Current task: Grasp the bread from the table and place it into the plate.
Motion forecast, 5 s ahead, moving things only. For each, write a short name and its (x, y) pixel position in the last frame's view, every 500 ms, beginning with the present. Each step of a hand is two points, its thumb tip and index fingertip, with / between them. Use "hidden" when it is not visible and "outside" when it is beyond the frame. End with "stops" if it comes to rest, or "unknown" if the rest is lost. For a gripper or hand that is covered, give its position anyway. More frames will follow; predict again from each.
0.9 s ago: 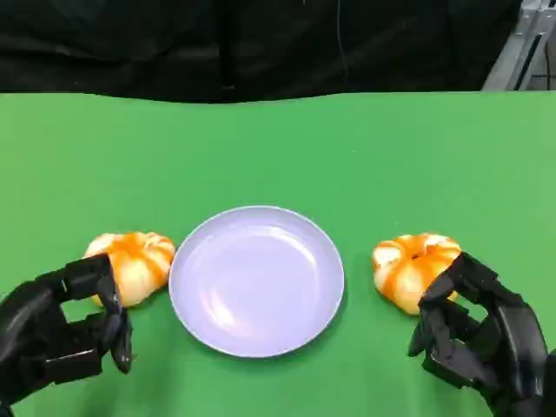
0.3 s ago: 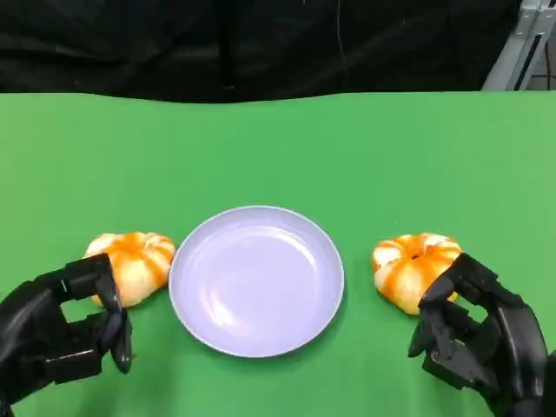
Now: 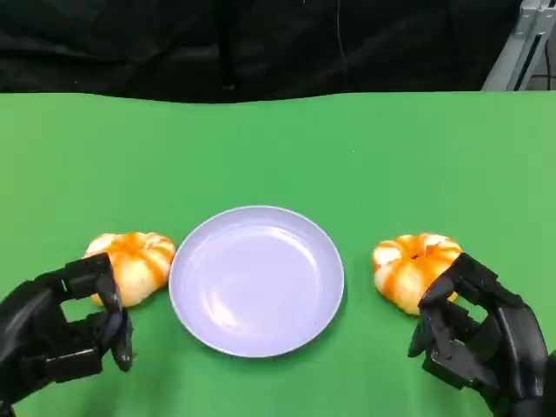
orange striped bread: (129, 268) (129, 268) (129, 268) (129, 268) (129, 268) (130, 268) (133, 261) (134, 244) (188, 226) (257, 262) (258, 276)
left robot hand: (125, 367)/(110, 341) (145, 315)/(152, 227) (151, 308)/(158, 204) (140, 306)/(161, 220) (132, 309)/(155, 233) (131, 308)/(154, 243) (133, 291)/(156, 240) (135, 273)/(151, 224) (190, 254)/(204, 209) (251, 290)/(276, 245) (241, 305)/(283, 251)

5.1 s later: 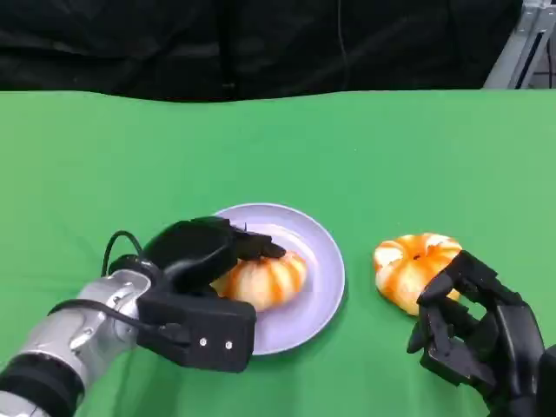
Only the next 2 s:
left robot hand: (239, 308)/(284, 253) (256, 305)/(281, 216) (188, 330)/(193, 287) (166, 364)/(161, 323) (149, 391)/(135, 352)

